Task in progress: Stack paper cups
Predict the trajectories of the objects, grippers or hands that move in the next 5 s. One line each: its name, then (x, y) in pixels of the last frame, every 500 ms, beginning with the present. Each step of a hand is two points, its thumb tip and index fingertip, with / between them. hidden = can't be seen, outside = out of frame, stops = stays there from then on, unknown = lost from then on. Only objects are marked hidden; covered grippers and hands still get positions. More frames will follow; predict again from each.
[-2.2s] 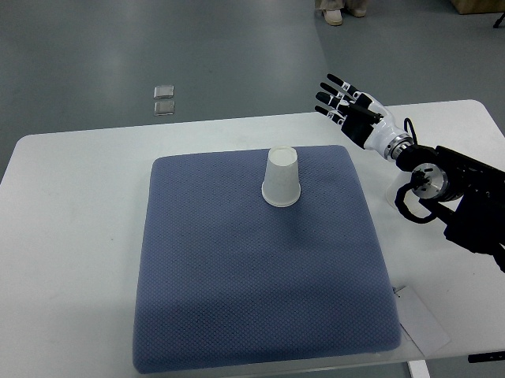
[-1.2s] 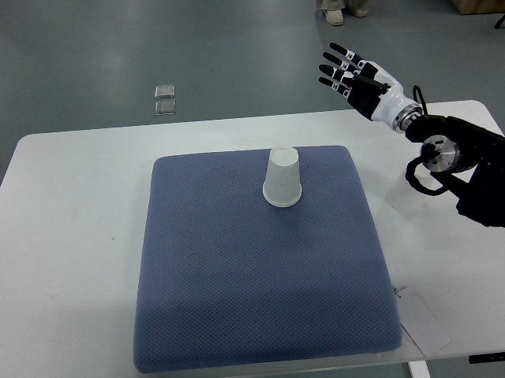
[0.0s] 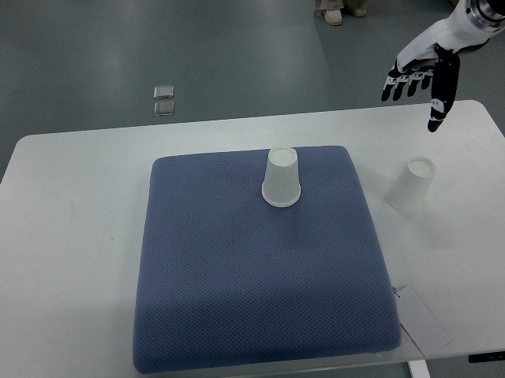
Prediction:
white paper cup: (410, 185) (410, 185) (410, 185) (410, 185) (410, 185) (410, 185) (410, 185) (412, 187) (413, 189) (420, 157) (431, 104)
black and white robot hand: (432, 130)/(383, 99) (484, 129)/(432, 97) (466, 147)/(424, 111) (439, 172)/(412, 132) (426, 183)/(407, 144) (423, 186)/(404, 151) (419, 188)/(402, 158) (416, 192)/(401, 165) (415, 193)/(402, 171) (423, 158)/(410, 139) (436, 103)/(422, 83)

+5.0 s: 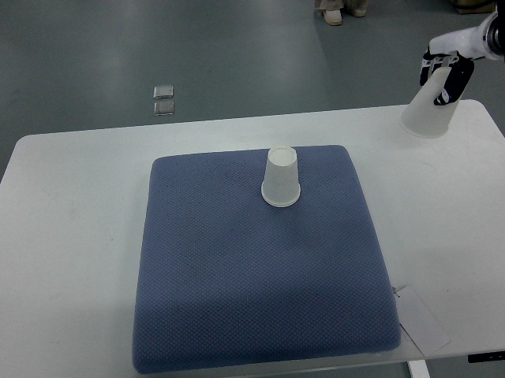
white paper cup: (432, 104) (401, 77) (371, 51) (313, 65) (281, 104) (278, 124) (277, 134) (277, 138) (278, 140) (278, 144) (278, 160)
black and white robot hand: (436, 103)/(422, 83) (407, 74)/(390, 53) (378, 46)/(357, 22) (317, 61)/(297, 41) (282, 101)/(264, 84) (280, 122)/(262, 105) (279, 132)/(262, 115) (279, 136)/(262, 120) (280, 139)/(261, 119) (281, 140)/(260, 118) (280, 137)/(260, 115)

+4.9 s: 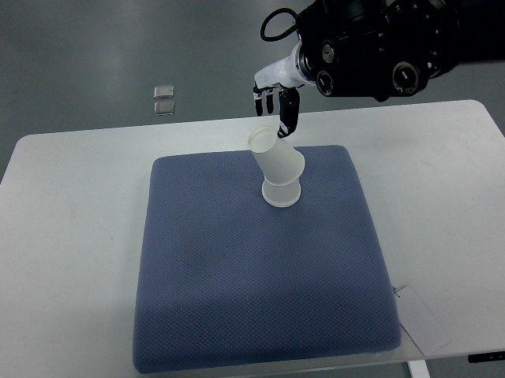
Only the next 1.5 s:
white paper cup: (277, 157) (282, 172) stops
black and white robot hand: (280, 136)/(260, 115) (281, 138)/(260, 116) (284, 117)/(265, 92) (275, 54)/(277, 29)

